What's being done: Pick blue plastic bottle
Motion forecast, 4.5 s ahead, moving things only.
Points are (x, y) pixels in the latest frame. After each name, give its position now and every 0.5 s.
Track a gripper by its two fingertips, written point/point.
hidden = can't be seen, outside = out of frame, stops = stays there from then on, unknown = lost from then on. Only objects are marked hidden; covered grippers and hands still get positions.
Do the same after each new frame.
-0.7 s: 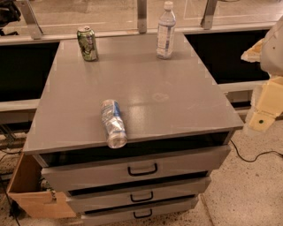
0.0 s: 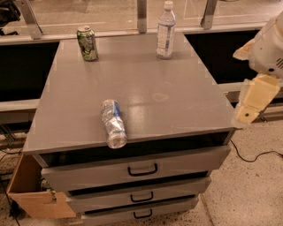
clear plastic bottle with blue label: (166, 32) (166, 32) (166, 32) (166, 32) (166, 32) (166, 32) (166, 32) (167, 31) (174, 23) (180, 16)
robot gripper: (237, 125)/(234, 56) (210, 107)/(213, 49) (182, 89)/(193, 42) (162, 73)/(177, 34) (155, 62)/(170, 28) (151, 53)/(164, 26) (150, 44)/(160, 28) (156, 37)/(160, 31) (164, 27)/(168, 22) (171, 19)/(174, 14)

